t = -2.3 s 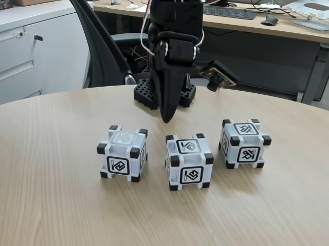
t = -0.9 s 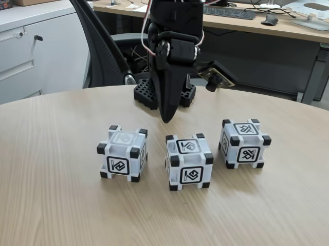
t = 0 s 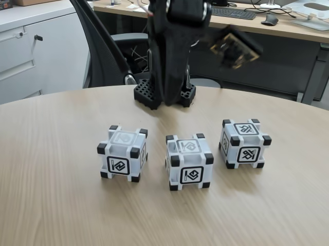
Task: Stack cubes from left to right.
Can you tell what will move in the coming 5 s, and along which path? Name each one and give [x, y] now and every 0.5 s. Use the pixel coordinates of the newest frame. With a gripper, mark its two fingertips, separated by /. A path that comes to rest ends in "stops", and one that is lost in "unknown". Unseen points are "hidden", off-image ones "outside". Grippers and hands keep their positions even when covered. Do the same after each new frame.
gripper: [172, 108]/[172, 108] [171, 124]/[171, 124] [171, 129]/[171, 129] [202, 128]/[202, 128] [241, 118]/[241, 118] [243, 112]/[275, 153] [243, 112]/[275, 155] [242, 115]/[277, 164] [238, 119]/[267, 170] [233, 122]/[257, 176] [233, 130]/[244, 152]

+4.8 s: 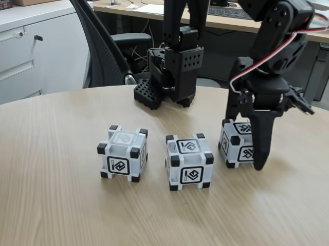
white cube with crossed symbol: [244, 143] [239, 136] [252, 119] [243, 111] [200, 114] [134, 111] [112, 106] [121, 105] [122, 106] [122, 111] [123, 114]
gripper: [232, 127]/[251, 172] [233, 130]/[245, 152] [250, 118]/[267, 136] [246, 109]/[265, 120] [201, 117]/[210, 130] [144, 115]/[140, 129] [124, 108]/[118, 123] [129, 104]/[126, 120] [129, 104]/[126, 120] [131, 111]/[128, 131] [131, 111]/[128, 131]

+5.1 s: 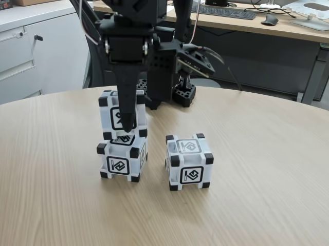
white cube with crossed symbol: [123, 114] [129, 122] stops
white cube with looped symbol: [189, 161] [189, 161] [189, 161] [189, 161] [189, 161] [189, 161] [189, 161] [189, 161] [189, 161] [193, 151] [200, 119]
gripper: [131, 111]/[128, 133] [131, 108]/[128, 143] [149, 111]/[147, 147] [169, 112]/[168, 149] [185, 112]/[191, 149] [192, 118]/[199, 159] [190, 119]/[193, 163] [193, 132]/[196, 176] [192, 144]/[194, 193] [190, 149]/[190, 175] [201, 131]/[206, 149]

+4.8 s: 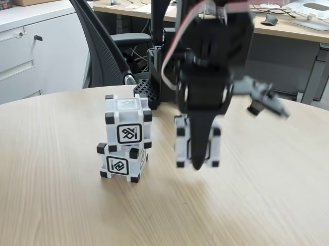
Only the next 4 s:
white cube with crossed symbol: [129, 122] [129, 122] [129, 122] [130, 120] [132, 117] [130, 119] [129, 122] stops
white cube with looped symbol: [198, 141] [204, 86] [141, 75] [124, 73] [129, 74] [128, 82] [126, 89] stops
gripper: [194, 145]/[195, 169] [201, 109]/[209, 115] [130, 98]/[120, 100] [136, 91]/[124, 99] [138, 88]/[125, 97] [139, 87]/[121, 99] [139, 82]/[113, 100] [164, 67]/[161, 63] [168, 63]/[166, 52]

